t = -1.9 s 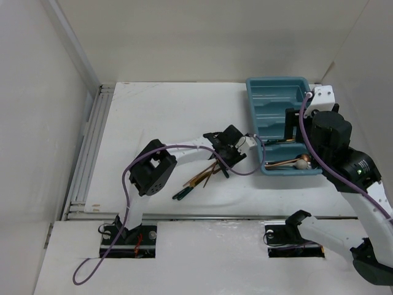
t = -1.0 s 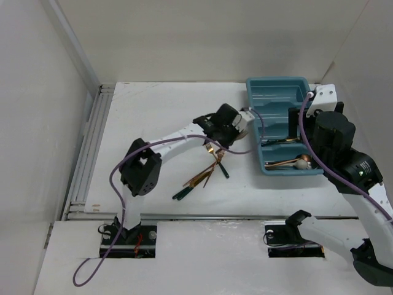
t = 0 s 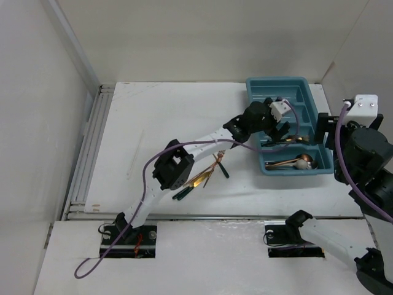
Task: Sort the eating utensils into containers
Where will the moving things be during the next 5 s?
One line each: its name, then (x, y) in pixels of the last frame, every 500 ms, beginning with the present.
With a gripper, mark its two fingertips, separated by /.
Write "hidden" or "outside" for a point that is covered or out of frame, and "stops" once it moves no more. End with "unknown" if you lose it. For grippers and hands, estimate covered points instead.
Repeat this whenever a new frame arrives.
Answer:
copper fork: (214, 167) (214, 167) (214, 167) (217, 162) (253, 118) (283, 135) (287, 142) stops
gold fork with green handle: (218, 162) (218, 162) (218, 162) (219, 160) (219, 160) (219, 160) (219, 160) (219, 160) (219, 160) (219, 160) (216, 143)
gold knife with green handle: (192, 184) (192, 184) (192, 184) (186, 178) stops
gold knife with green handle: (195, 184) (195, 184) (195, 184) (190, 178) stops
robot's left gripper: (275, 114)/(288, 130) (216, 144)/(223, 152) (214, 162)/(219, 167) (218, 161)/(219, 162) (250, 114)/(251, 115) (288, 133)/(290, 135) (260, 109)/(275, 121) (183, 132)/(196, 140) (145, 140)/(160, 142) (145, 136)/(161, 138) (149, 137)/(164, 140)
robot's right gripper: (323, 119)/(354, 119) (289, 113)/(315, 108) (288, 112)/(314, 108) (292, 112)/(318, 109) (300, 110)/(328, 107) (321, 111)/(352, 111) (314, 111)/(345, 109) (252, 132)/(273, 120) (220, 175)/(232, 164) (221, 171)/(226, 167) (222, 151)/(223, 151)

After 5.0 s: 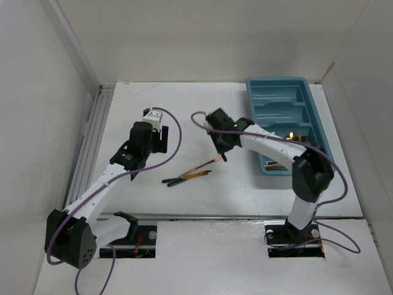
gold fork with green handle: (216, 143) (285, 119) (285, 135) (284, 138) stops
robot's left gripper: (149, 137)/(164, 140) (165, 147)/(177, 155) (163, 148)/(176, 157) (142, 137)/(155, 139) (129, 147)/(136, 148) (131, 151)/(137, 153) (132, 146)/(139, 148) (132, 151)/(138, 153) (132, 150)/(138, 151) (131, 148)/(137, 150) (129, 146)/(135, 147)
robot's right gripper: (222, 151)/(223, 150) (280, 126)/(281, 127) (284, 131)/(286, 136) (275, 117)/(288, 128) (241, 111)/(257, 110) (245, 110)/(261, 109) stops

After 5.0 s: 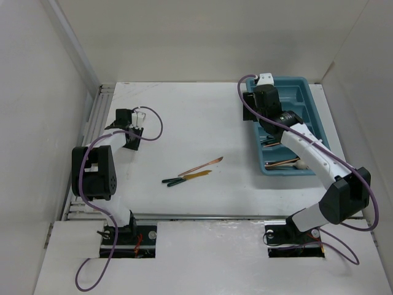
white chopstick: (135, 152) (135, 152) (135, 151) (137, 136) (149, 104) (177, 83) (191, 82) (262, 88) (284, 100) (283, 89) (276, 99)
robot's left gripper: (129, 146)/(135, 147) (130, 148)/(136, 150) (127, 150)/(133, 153) (133, 150)/(135, 151) (157, 75)/(159, 76) (182, 79)/(183, 79) (175, 79)/(190, 82) (150, 106)/(173, 110) (133, 138)/(156, 141) (131, 139)/(154, 143) (127, 151)/(147, 156)
robot's right gripper: (247, 111)/(263, 109) (247, 111)/(263, 109) (249, 109)/(265, 108) (249, 110)/(264, 108) (196, 107)/(213, 93) (177, 88)/(187, 80) (183, 90)/(183, 90) (263, 93)/(263, 93) (280, 107)/(280, 107) (280, 86)/(280, 86) (275, 78)/(278, 90)

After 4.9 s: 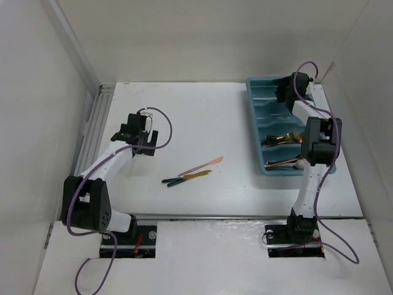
white chopstick: (134, 157) (136, 157) (139, 156) (156, 99) (178, 83) (180, 85) (211, 84) (280, 81) (276, 100) stops
robot's left gripper: (127, 147)/(148, 151) (128, 159)/(148, 164) (140, 159)/(141, 159) (157, 103)/(159, 103) (179, 88)/(180, 88) (181, 91)/(183, 91) (171, 95)/(190, 97) (164, 118)/(184, 124) (177, 140)/(185, 149) (191, 159)/(195, 167) (196, 160)/(200, 167)
robot's right gripper: (275, 81)/(277, 92) (265, 61)/(280, 70) (238, 65)/(260, 63) (207, 97)/(224, 83) (177, 104)/(190, 92) (179, 101)/(181, 99) (223, 77)/(224, 77) (272, 85)/(272, 85) (268, 80)/(272, 91) (256, 70)/(269, 72) (262, 91)/(278, 91)

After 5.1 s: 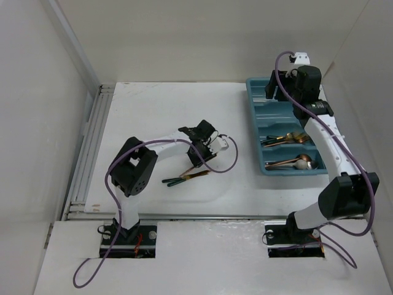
copper knife: (200, 163) (193, 148) (201, 102) (203, 97) (224, 98) (258, 104) (285, 109) (281, 114) (279, 120) stops
robot's left gripper: (197, 162)/(199, 166) (194, 152)/(195, 153) (200, 105)/(202, 106) (203, 99)/(205, 99) (193, 93)/(213, 94) (169, 93)/(191, 99) (166, 105)/(186, 110) (173, 140)/(183, 150) (172, 170)/(175, 182) (171, 168)/(174, 179) (176, 161)/(178, 170)
robot's right gripper: (265, 88)/(281, 88) (269, 89)/(287, 87) (221, 115)/(237, 103) (195, 112)/(206, 106) (207, 103)/(208, 103) (270, 95)/(271, 95) (273, 108)/(273, 109) (274, 101)/(278, 113) (273, 80)/(284, 89) (277, 82)/(291, 90) (281, 82)/(296, 89)

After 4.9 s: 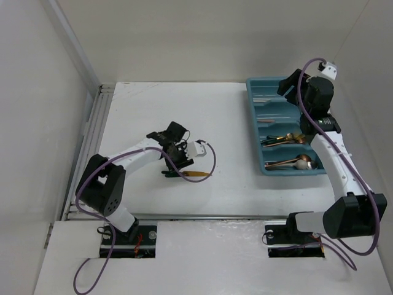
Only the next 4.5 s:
gold knife with green handle: (185, 173) (185, 173) (186, 164) (193, 107) (214, 83) (211, 82) (243, 92) (276, 102) (294, 113) (283, 118)
robot's left gripper: (176, 162)/(178, 170) (173, 166)/(175, 175) (176, 166)/(176, 168) (188, 116)/(189, 117) (211, 95)/(212, 95) (213, 92)/(214, 92) (206, 93)/(218, 94) (183, 136)/(193, 150) (177, 157)/(183, 174) (177, 166)/(181, 179)
robot's right gripper: (281, 82)/(295, 89) (286, 81)/(301, 89) (288, 81)/(303, 89) (251, 88)/(268, 85) (206, 109)/(216, 98) (209, 98)/(209, 98) (221, 95)/(222, 95) (277, 102)/(278, 104) (280, 114)/(280, 116) (276, 98)/(281, 109)

